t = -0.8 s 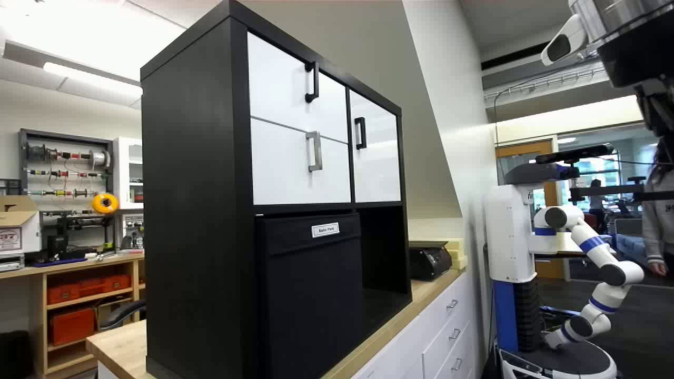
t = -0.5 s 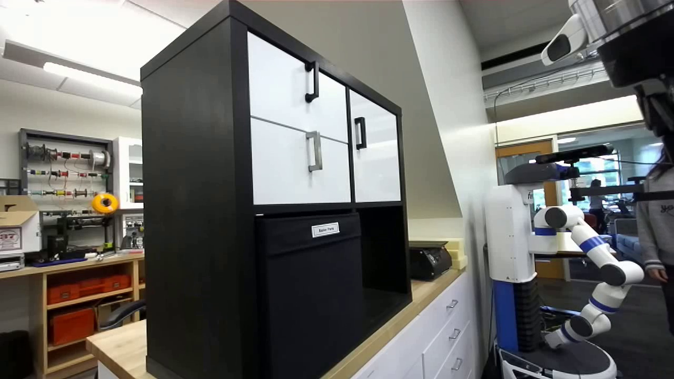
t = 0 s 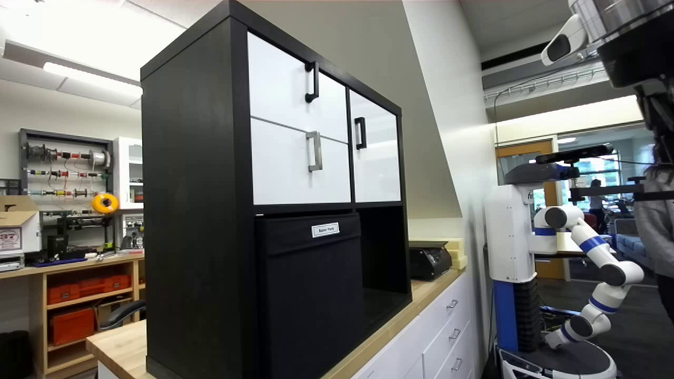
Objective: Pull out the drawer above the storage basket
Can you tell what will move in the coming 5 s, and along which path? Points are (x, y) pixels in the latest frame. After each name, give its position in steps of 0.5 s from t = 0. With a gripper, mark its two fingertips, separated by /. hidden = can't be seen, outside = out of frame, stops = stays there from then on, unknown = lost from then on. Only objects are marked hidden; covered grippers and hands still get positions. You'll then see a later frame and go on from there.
gripper: outside outside outside (672, 163)/outside (580, 153)/(591, 165) (514, 137)/(508, 145) (452, 137)/(435, 144) (413, 146)/(390, 155) (405, 149)/(382, 157) (400, 149)/(377, 157) (380, 138)/(354, 141)

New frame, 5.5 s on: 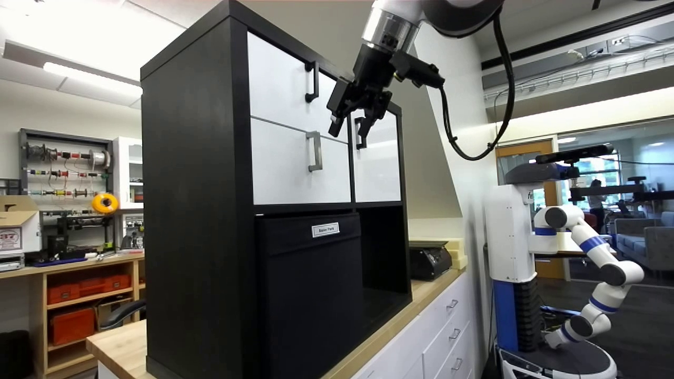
white drawer with silver handle: (303, 164) (303, 164) (303, 164) (303, 164) (303, 164) (303, 164) (305, 164) (315, 162) (327, 159) (337, 157) (345, 155)
gripper: (360, 136)/(333, 135) (347, 138)/(321, 135) (338, 143)/(312, 139) (329, 148)/(307, 144) (318, 145)/(309, 143) (316, 144)/(312, 143) (320, 142)/(316, 142) (337, 137)/(333, 137) (358, 133)/(354, 133) (378, 129)/(375, 128) (403, 147)/(398, 147)

